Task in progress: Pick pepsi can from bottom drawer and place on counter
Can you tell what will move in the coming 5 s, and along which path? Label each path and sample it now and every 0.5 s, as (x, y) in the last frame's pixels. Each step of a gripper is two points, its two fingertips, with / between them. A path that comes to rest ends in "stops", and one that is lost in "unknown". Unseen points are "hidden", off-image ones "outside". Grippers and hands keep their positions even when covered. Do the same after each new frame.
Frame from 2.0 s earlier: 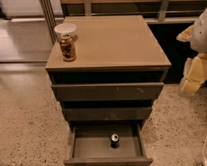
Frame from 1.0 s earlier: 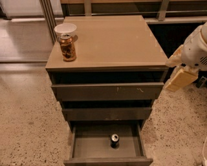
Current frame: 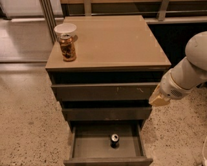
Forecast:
robot gripper with yellow fingers: (150, 100)/(150, 103) (150, 104)/(150, 107) (148, 114)/(148, 117) (145, 126)/(145, 130) (143, 139)/(143, 144) (143, 139)/(143, 144) (138, 140)/(139, 143) (135, 143)/(135, 146) (131, 147)/(132, 149) (130, 146)/(131, 149) (129, 144)/(130, 147)

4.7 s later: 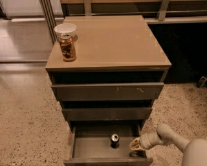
robot gripper with yellow fingers: (130, 146)/(131, 148) (128, 143)/(129, 146) (126, 139)/(127, 146) (123, 135)/(125, 148) (121, 132)/(123, 148) (119, 131)/(121, 147) (117, 131)/(119, 148) (116, 131)/(117, 149) (114, 132)/(115, 147) (112, 133)/(113, 145) (113, 131)/(113, 142)

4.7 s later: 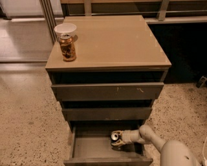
blue pepsi can: (115, 140) (117, 137) (119, 134) (122, 130) (122, 128) (124, 127) (127, 123) (131, 116) (132, 114) (134, 103) (138, 77)
robot gripper with yellow fingers: (112, 133)/(112, 144) (114, 130)/(114, 141) (116, 127)/(116, 138) (119, 122)/(118, 134) (118, 120)/(117, 133) (120, 118)/(119, 131) (124, 113)/(123, 128) (127, 105)/(125, 122) (128, 103)/(126, 120) (131, 90)/(128, 108) (136, 62)/(131, 83)

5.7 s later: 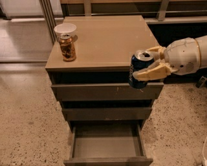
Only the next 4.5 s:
blue pepsi can: (141, 69) (138, 60) (134, 49) (134, 47) (133, 45) (133, 44) (133, 46) stops
robot gripper with yellow fingers: (140, 53)/(133, 75) (136, 45)/(130, 65) (134, 35)/(127, 52) (133, 34)/(127, 49) (133, 34)/(127, 46) (133, 34)/(126, 45) (133, 36)/(126, 47) (133, 36)/(126, 47) (133, 36)/(126, 47) (134, 34)/(128, 53)

